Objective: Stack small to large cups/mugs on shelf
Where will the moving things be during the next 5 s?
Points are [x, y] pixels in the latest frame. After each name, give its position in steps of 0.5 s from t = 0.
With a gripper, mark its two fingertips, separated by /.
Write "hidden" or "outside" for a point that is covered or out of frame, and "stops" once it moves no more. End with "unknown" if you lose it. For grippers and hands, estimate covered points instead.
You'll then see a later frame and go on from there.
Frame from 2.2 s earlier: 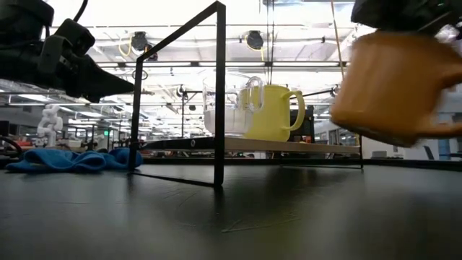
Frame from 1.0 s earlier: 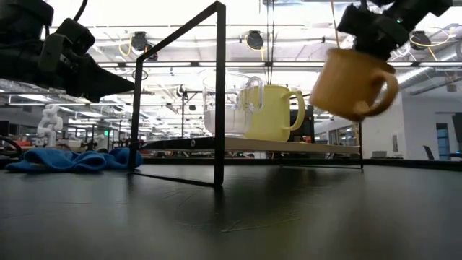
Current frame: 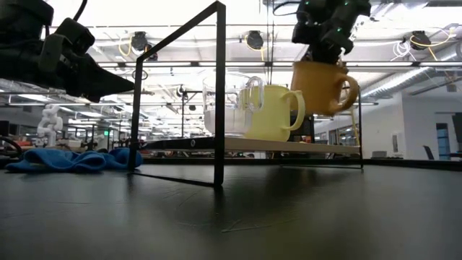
orange mug: [322, 88] [318, 97] [315, 102] [313, 105] [315, 109] [317, 115] [315, 117] [312, 119] stops
left gripper: [134, 86]/[134, 89] [134, 85]/[134, 88] [134, 84]/[134, 87] [134, 84]/[134, 87] [135, 80]/[135, 83] [136, 76]/[136, 79] [136, 75]/[136, 77] [136, 74]/[136, 77] [136, 74]/[136, 77] [135, 72]/[135, 75] [133, 59]/[133, 62]
right gripper: [317, 79]/[315, 80] [311, 85]/[309, 86] [307, 89]/[305, 91] [305, 92]/[303, 93] [307, 96]/[305, 97] [307, 102]/[305, 104] [306, 105]/[304, 106] [305, 105]/[300, 107] [305, 103]/[296, 102] [306, 89]/[296, 77] [325, 61]/[320, 57]

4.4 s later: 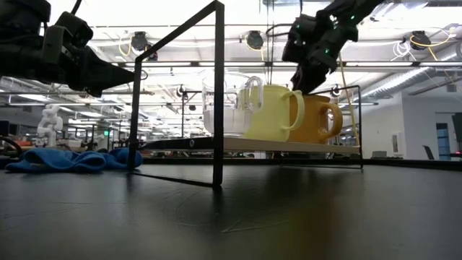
left gripper: [136, 74]/[136, 77] [134, 62]/[134, 64] [129, 49]/[129, 52] [115, 36]/[115, 39] [106, 38]/[106, 41] [103, 47]/[103, 50] [102, 47]/[102, 49] [101, 44]/[101, 47] [99, 46]/[99, 50] [106, 66]/[106, 69] [119, 76]/[119, 79]
right gripper: [302, 95]/[292, 82] [321, 67]/[315, 61] [340, 45]/[338, 45] [357, 49]/[356, 51] [355, 54]/[355, 56] [344, 66]/[344, 68] [343, 77]/[343, 79] [355, 69]/[355, 73] [369, 57]/[370, 61] [369, 66]/[369, 70] [357, 70]/[357, 73]

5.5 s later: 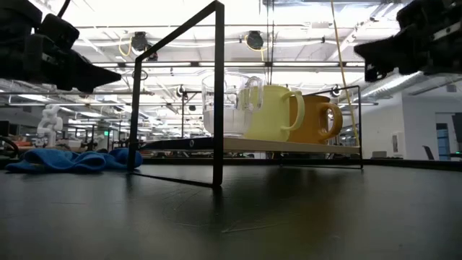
left gripper: [121, 75]/[121, 78] [117, 58]/[117, 61] [115, 52]/[115, 55] [109, 52]/[109, 56] [105, 52]/[105, 56] [108, 54]/[108, 58] stops
right gripper: [354, 48]/[354, 51] [360, 33]/[360, 36] [364, 29]/[364, 33] [367, 30]/[368, 34] stops

